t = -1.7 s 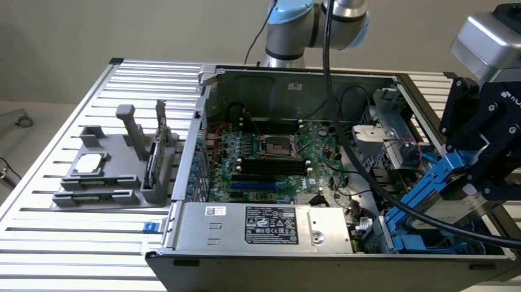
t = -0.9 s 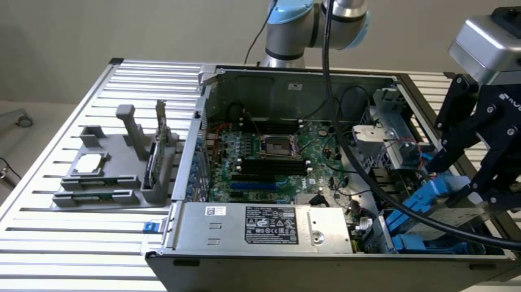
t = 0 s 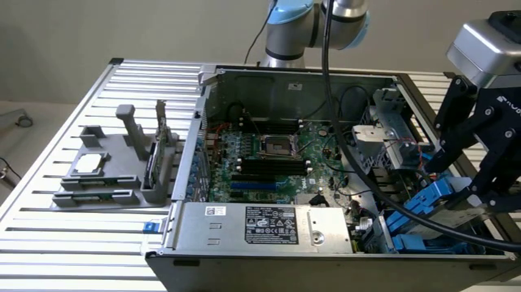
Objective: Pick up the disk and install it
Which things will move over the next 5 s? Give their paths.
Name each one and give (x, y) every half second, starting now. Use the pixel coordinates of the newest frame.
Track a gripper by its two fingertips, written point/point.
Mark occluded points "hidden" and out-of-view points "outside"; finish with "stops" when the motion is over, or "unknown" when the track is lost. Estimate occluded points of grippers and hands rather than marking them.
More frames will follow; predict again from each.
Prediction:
hard disk in blue caddy: (436, 217) (435, 217) (434, 217) (433, 216) (432, 214) (432, 213) (432, 212) (432, 210) stops
gripper: (435, 176)/(454, 210) (432, 178)/(452, 212) (429, 183)/(447, 216) (427, 187)/(444, 217) (430, 193)/(439, 211) (430, 193)/(440, 211) (430, 192)/(440, 210) (430, 190)/(440, 207) (429, 183)/(437, 201) stops

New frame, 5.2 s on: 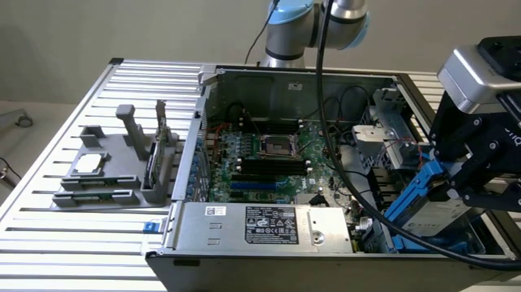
hard disk in blue caddy: (429, 207) (427, 215) (425, 223) (422, 230) stops
gripper: (428, 181)/(437, 199) (428, 181)/(437, 199) (428, 181)/(438, 201) (426, 173)/(443, 209) (425, 169)/(446, 213) (427, 173)/(444, 209) (429, 183)/(439, 204) (435, 194)/(437, 198) (439, 198)/(439, 199) (442, 201)/(442, 202) (440, 205)/(440, 206)

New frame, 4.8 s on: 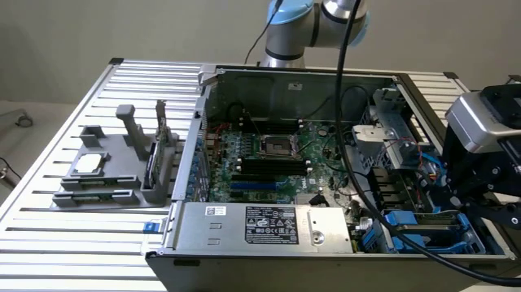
gripper: (441, 204)/(441, 204) (438, 207)/(438, 208) (434, 211)/(434, 211) (431, 214)/(431, 214) (428, 218)/(428, 218) (427, 220)/(427, 221) (433, 217)/(433, 218) (442, 211)/(442, 211) (450, 203)/(451, 204) stops

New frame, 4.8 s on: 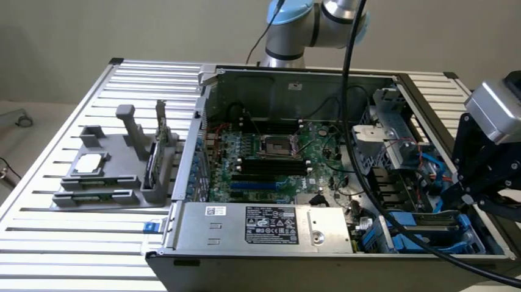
gripper: (450, 203)/(451, 203) (450, 203)/(451, 203) (450, 203)/(450, 203) (451, 203)/(451, 203) (452, 203)/(453, 203) (454, 203)/(454, 203) (456, 203)/(456, 203) (457, 203)/(457, 204) (459, 203)/(459, 204) stops

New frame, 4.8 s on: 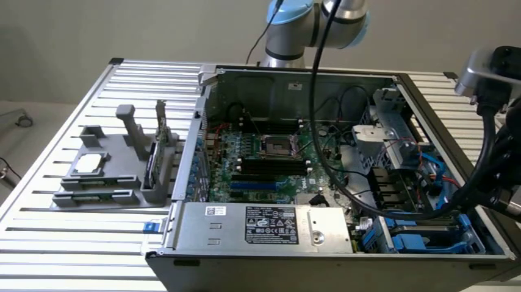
gripper: (462, 204)/(462, 205) (464, 205)/(464, 206) (466, 206)/(465, 206) (467, 207)/(467, 207) (469, 208)/(469, 208) (471, 209)/(470, 209) (472, 210)/(472, 211) (474, 212)/(473, 212) (475, 214)/(474, 214) (475, 216)/(475, 216) (473, 218)/(473, 218)

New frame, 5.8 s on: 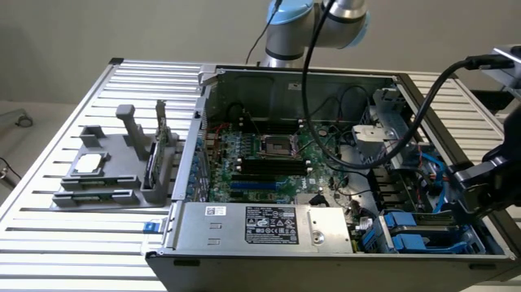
gripper: (462, 220)/(462, 220) (456, 220)/(455, 220) (454, 220)/(453, 220) (453, 219)/(453, 219) (453, 219)/(452, 219) (453, 219)/(452, 219) (453, 219)/(452, 218) (452, 218)/(452, 218) (452, 218)/(452, 218) (453, 219)/(450, 218) (461, 224)/(442, 213)

